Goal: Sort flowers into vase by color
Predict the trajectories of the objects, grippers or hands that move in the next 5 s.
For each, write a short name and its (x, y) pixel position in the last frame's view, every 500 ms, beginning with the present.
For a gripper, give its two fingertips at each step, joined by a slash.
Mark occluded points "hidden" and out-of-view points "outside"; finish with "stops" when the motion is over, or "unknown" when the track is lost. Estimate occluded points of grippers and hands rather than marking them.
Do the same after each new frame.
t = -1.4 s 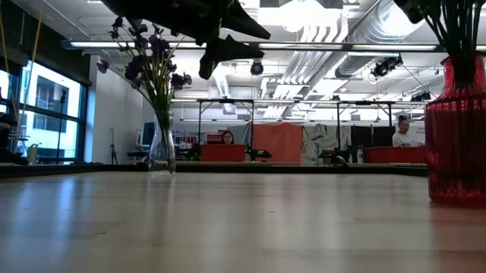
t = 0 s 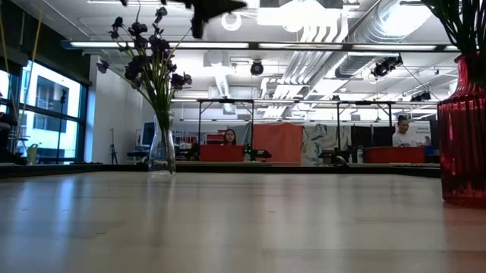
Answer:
robot's left gripper: (249, 6)/outside outside (174, 30)/(174, 30) (150, 64)/(150, 64) (150, 68)/(150, 68) (150, 71)/(150, 71) (150, 72)/(150, 72) stops
robot's right gripper: outside outside outside (377, 2)/(377, 2) (416, 6)/(416, 6) (417, 18)/(417, 18) outside (404, 56)/(404, 56) (390, 72)/(390, 72) (391, 68)/(391, 68) (392, 59)/(392, 59)

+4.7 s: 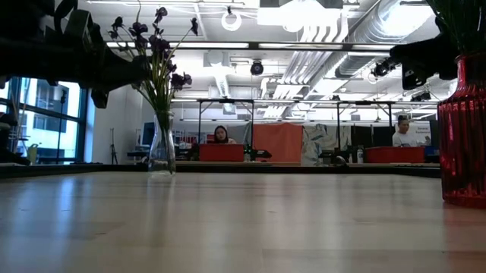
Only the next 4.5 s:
robot's left gripper: (150, 73)/(150, 73) (150, 76)/(150, 76) (138, 57)/(138, 57) (120, 65)/(120, 65) (108, 55)/(108, 55) stops

